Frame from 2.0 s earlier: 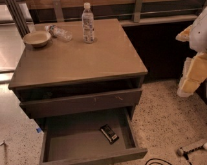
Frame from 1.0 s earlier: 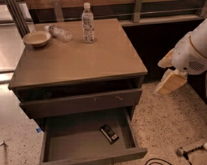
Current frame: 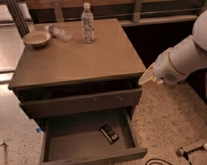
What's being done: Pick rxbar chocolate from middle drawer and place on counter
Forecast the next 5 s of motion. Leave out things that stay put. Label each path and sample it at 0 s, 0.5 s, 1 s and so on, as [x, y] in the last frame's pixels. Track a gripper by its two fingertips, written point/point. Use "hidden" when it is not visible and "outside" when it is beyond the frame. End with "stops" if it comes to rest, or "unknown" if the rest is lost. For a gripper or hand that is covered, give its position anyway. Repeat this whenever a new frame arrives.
robot gripper with yellow fingers: [139, 84]/[140, 81] [129, 100]/[129, 97] [118, 116]/[119, 113] [111, 127]/[112, 124] [112, 129]/[113, 125] [110, 133]/[111, 130] [106, 138]/[108, 135] [106, 138]/[107, 134] [105, 137]/[106, 134] [103, 138]/[106, 130] [102, 144]/[109, 125]

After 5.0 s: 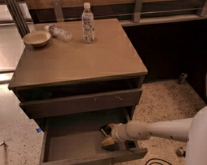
robot gripper with yellow fingers: [102, 144]/[109, 125] [103, 146]/[113, 123] [104, 143]/[114, 123] [104, 142]/[115, 123] [104, 142]/[115, 123] [104, 140]/[114, 124] [106, 135]/[112, 125] [106, 135]/[112, 125] [106, 136]/[111, 126] [106, 137]/[109, 126] [107, 139]/[109, 127]

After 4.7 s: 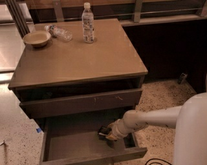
black rxbar chocolate bar: [109, 134] [110, 135] [110, 135] [105, 129] [98, 116] [92, 102] [89, 93] [87, 83] [85, 71] [87, 61] [94, 55]
robot gripper with yellow fingers: [106, 137]/[109, 126] [108, 139]/[109, 128] [108, 140]/[109, 128] [103, 134]/[103, 121] [95, 121]/[96, 107] [89, 107]/[90, 93] [86, 99]/[87, 84] [83, 89]/[84, 74] [81, 77]/[82, 62] [83, 66]/[84, 52] [91, 60]/[93, 46]

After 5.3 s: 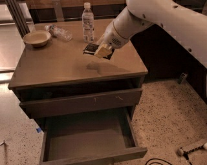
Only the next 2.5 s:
black rxbar chocolate bar: [99, 52] [97, 54] [94, 58] [94, 61] [93, 63] [93, 65]
robot gripper with yellow fingers: [95, 56]/[97, 44] [93, 58]/[96, 46] [91, 61]/[93, 51] [90, 63]/[93, 53] [90, 65]/[92, 54] [90, 66]/[92, 55]

